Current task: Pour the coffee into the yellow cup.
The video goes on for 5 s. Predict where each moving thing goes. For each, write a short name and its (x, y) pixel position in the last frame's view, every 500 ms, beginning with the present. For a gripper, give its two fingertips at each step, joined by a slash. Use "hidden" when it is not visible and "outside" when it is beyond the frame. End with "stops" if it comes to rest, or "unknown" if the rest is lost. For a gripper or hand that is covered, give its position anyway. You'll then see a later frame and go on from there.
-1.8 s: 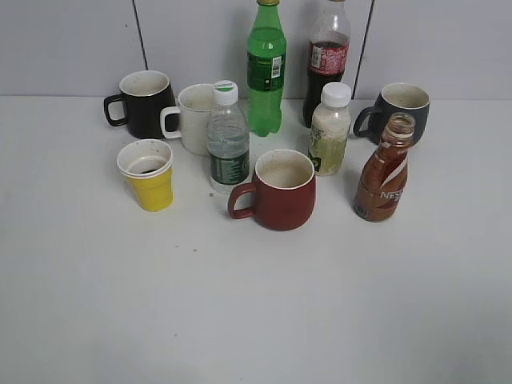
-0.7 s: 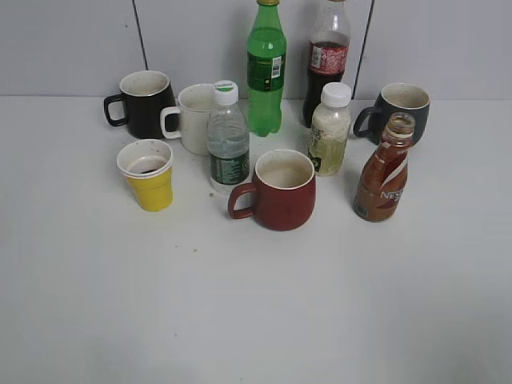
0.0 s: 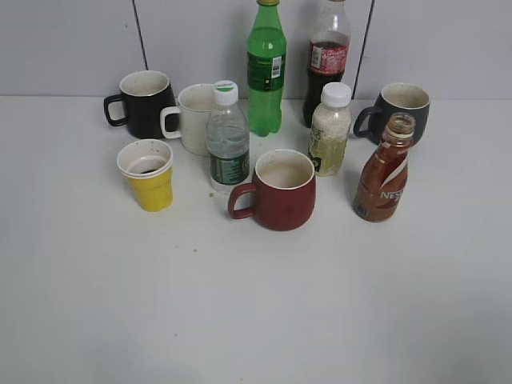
yellow paper cup: (148, 174) (148, 174) (148, 174) (148, 174) (148, 174) (148, 174) (148, 174) (151, 172) (153, 166) (155, 166) (152, 163)
robot's left gripper: outside outside outside (6, 109)/(26, 112) (57, 175)/(88, 186) (96, 181)/(128, 198) (120, 169)/(150, 190) (133, 167)/(161, 186) (157, 158)/(183, 177) (156, 157)/(175, 169) (157, 153)/(175, 168)
robot's right gripper: outside outside outside (489, 131)/outside (425, 172)/(462, 161) (406, 202)/(441, 189) (402, 221)/(436, 208) (401, 206)/(435, 193) (401, 202)/(435, 189) (395, 192)/(430, 177) (375, 186)/(410, 170)

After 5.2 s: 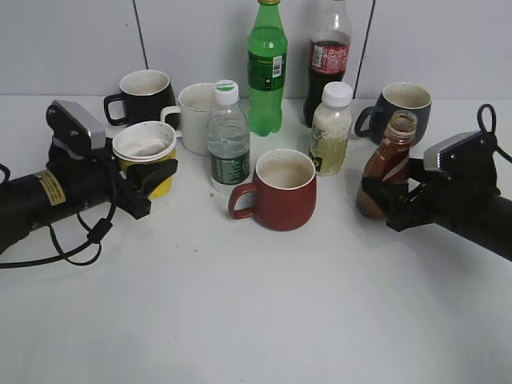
yellow paper cup: (147, 158) (147, 166) (159, 178) (182, 188) (214, 187) (241, 192) (252, 198) (264, 203) (266, 206) (268, 215) (268, 215)
brown Nescafe coffee bottle: (386, 169) (385, 167) (379, 165) (376, 151) (341, 124) (316, 115) (318, 121) (314, 120) (309, 121) (306, 120) (305, 119)
robot's left gripper: (154, 149)/(172, 164) (158, 159)/(175, 176) (167, 166)/(182, 185) (189, 173)/(203, 193) (218, 178)/(232, 200) (255, 183)/(269, 207) (263, 188)/(276, 213) (275, 193)/(288, 219) (277, 195)/(289, 222) (281, 205)/(291, 233) (281, 205)/(291, 234)
robot's right gripper: (366, 186)/(399, 170) (358, 180)/(389, 166) (351, 181)/(378, 168) (347, 179)/(372, 165) (314, 148)/(339, 122) (300, 141)/(317, 106) (304, 142)/(312, 102) (303, 135)/(305, 95) (304, 131)/(302, 91) (306, 131)/(300, 92) (308, 122)/(301, 83)

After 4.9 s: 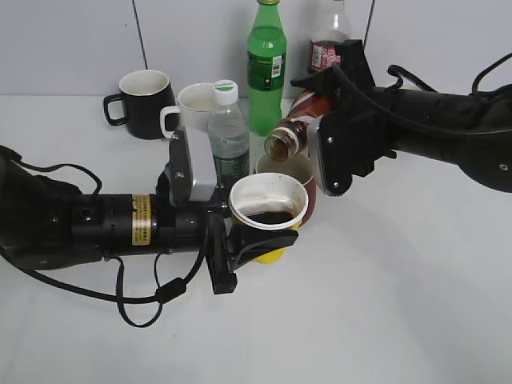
yellow paper cup: (268, 215) (268, 215) (268, 215) (268, 215) (268, 215) (268, 215) (268, 215) (268, 215) (268, 213) (251, 197) (210, 166)
brown Nescafe coffee bottle: (305, 119) (304, 120) (304, 121) (304, 122) (304, 122) (304, 122) (305, 123) (305, 122) (305, 111) (311, 97) (324, 80)
robot's left gripper: (281, 205)/(291, 234) (281, 205)/(291, 234) (281, 205)/(291, 234) (281, 205)/(291, 234) (281, 205)/(291, 234) (281, 205)/(291, 234) (281, 205)/(291, 234) (281, 205)/(291, 234) (281, 206)/(291, 235) (280, 188)/(292, 216) (231, 155)/(244, 178)
robot's right gripper: (307, 122)/(301, 84) (308, 121)/(301, 83) (308, 120)/(300, 83) (308, 120)/(300, 83) (308, 120)/(300, 83) (308, 120)/(300, 83) (309, 120)/(300, 83) (308, 118)/(299, 82) (307, 118)/(301, 79) (289, 97)/(301, 53) (295, 101)/(324, 73)

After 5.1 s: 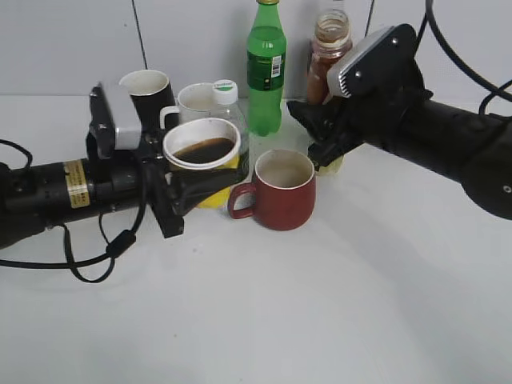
yellow paper cup: (204, 161) (146, 153) (144, 160) (154, 170) stops
brown Nescafe coffee bottle: (326, 78) (394, 157) (403, 180) (404, 183) (403, 180) (390, 165) (380, 163) (381, 166) stops
robot's left gripper: (214, 149)/(228, 171) (156, 143)/(172, 159) (149, 154)/(167, 167) (161, 163)/(178, 175) (162, 171)/(184, 186) (158, 172)/(182, 188) (145, 185)/(171, 199) (118, 183)/(147, 194) (92, 178)/(125, 191) (65, 213)/(106, 221) outside
robot's right gripper: (299, 109)/(329, 84) (362, 168)/(397, 159) (372, 193)/(407, 187) (373, 193)/(408, 187) (373, 192)/(408, 186) (362, 162)/(396, 155) (355, 173)/(388, 166) (354, 194)/(396, 185) (365, 204)/(409, 196) (394, 222)/(442, 212) (499, 258)/outside

